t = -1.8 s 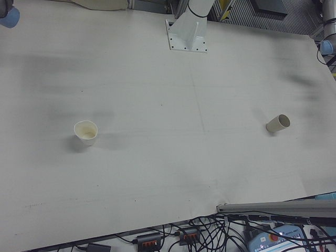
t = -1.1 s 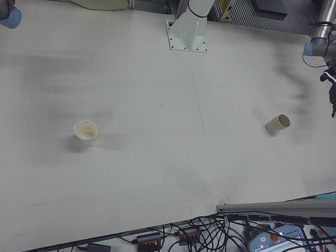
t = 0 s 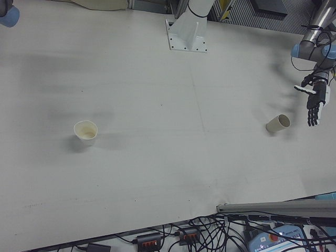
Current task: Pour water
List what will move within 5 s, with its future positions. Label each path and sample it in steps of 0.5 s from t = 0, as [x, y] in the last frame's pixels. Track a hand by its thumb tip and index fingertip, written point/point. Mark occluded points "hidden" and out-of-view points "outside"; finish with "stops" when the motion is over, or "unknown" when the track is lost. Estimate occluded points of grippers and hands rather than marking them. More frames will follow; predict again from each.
right robot hand: [295, 87]/[318, 123] [286, 93]/[307, 131] [280, 97]/[300, 135] [275, 99]/[296, 137] [273, 101]/[294, 139] [271, 103]/[292, 141] [269, 105]/[290, 142] [267, 106]/[287, 143] [267, 107]/[287, 144] stops

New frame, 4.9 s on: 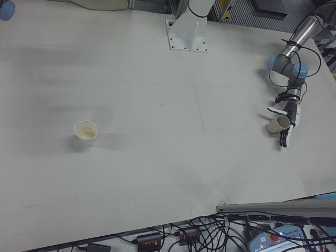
beige paper cup: [278, 124] [278, 124] [279, 124] [279, 123] [282, 121] [284, 119] [287, 119] [290, 119] [294, 119] [296, 119] [299, 119]
left robot hand: outside outside outside outside outside outside outside outside [50, 112]/[35, 173] [64, 111]/[51, 167] [77, 110]/[68, 160]
right robot hand: [267, 108]/[287, 146] [267, 113]/[283, 140] [266, 117]/[279, 133] [267, 120]/[277, 128] [270, 118]/[280, 127] [273, 116]/[282, 126] [276, 115]/[286, 125] [280, 115]/[289, 125] [283, 115]/[293, 125] [286, 115]/[296, 125] [288, 115]/[299, 125]

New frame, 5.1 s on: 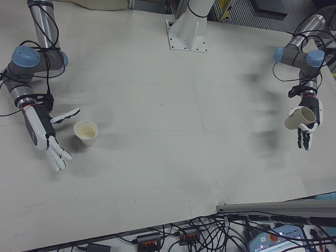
beige paper cup: [300, 119] [302, 119] [304, 119] [306, 119] [307, 120] [309, 120] [311, 120] stops
left robot hand: [80, 110]/[71, 159] [85, 110]/[79, 156] [90, 111]/[86, 154] [93, 112]/[89, 153] [96, 112]/[91, 154] [97, 112]/[92, 154] [94, 111]/[86, 153] [92, 112]/[84, 154] [92, 114]/[83, 155] [95, 116]/[87, 158] [98, 119]/[91, 157]
right robot hand: [289, 114]/[300, 125] [291, 115]/[303, 126] [293, 115]/[305, 126] [294, 116]/[306, 126] [295, 116]/[308, 126] [297, 116]/[310, 127] [299, 117]/[311, 127] stops

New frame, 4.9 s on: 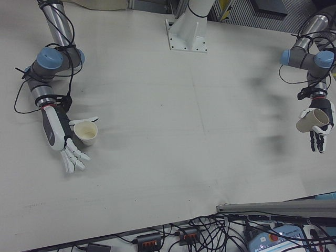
white paper cup: [86, 133] [86, 134] [92, 130] [100, 123] [109, 116] [128, 99] [146, 88] [163, 82] [169, 78] [164, 74] [162, 74]
beige paper cup: [312, 121] [314, 121] [314, 121] [314, 120] [314, 119] [256, 100] [217, 89] [197, 86] [188, 87] [189, 91] [183, 92]
left robot hand: [98, 118]/[90, 159] [99, 122]/[96, 151] [104, 119]/[103, 141] [110, 112]/[111, 131] [117, 106]/[120, 121] [135, 91]/[140, 103] [153, 81]/[159, 92] [169, 76]/[176, 87] [175, 73]/[181, 85] [170, 70]/[176, 87] [167, 70]/[174, 89]
right robot hand: [300, 117]/[313, 127] [301, 117]/[315, 127] [302, 117]/[315, 127] [301, 116]/[315, 126] [301, 115]/[314, 126] [245, 94]/[252, 104] [208, 82]/[210, 92] [190, 79]/[190, 89] [180, 79]/[180, 90] [180, 85]/[181, 94] [174, 85]/[175, 95]

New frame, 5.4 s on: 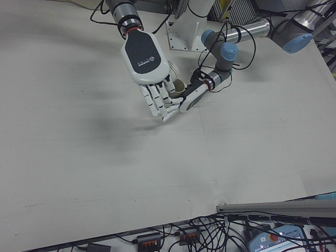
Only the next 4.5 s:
white paper cup: [161, 75] [162, 77] [162, 78] [156, 70] [140, 52] [119, 93] [103, 100] [92, 79] [82, 59] [93, 46]
beige paper cup: [175, 91] [173, 91] [173, 91] [176, 91] [191, 96] [237, 122] [267, 136] [285, 139] [302, 142] [304, 142]
left robot hand: [166, 72]/[173, 91] [168, 73]/[174, 90] [168, 74]/[174, 89] [162, 66]/[168, 83] [146, 43]/[152, 63] [129, 47]/[126, 72] [109, 56]/[100, 86] [85, 70]/[73, 104] [62, 84]/[47, 122] [61, 85]/[45, 120]
right robot hand: [167, 83]/[166, 95] [166, 83]/[164, 95] [165, 84]/[164, 95] [168, 84]/[167, 95] [181, 89]/[182, 97] [225, 116]/[230, 126] [255, 130]/[262, 141] [273, 134]/[282, 144] [290, 138]/[300, 148] [292, 139]/[302, 148]

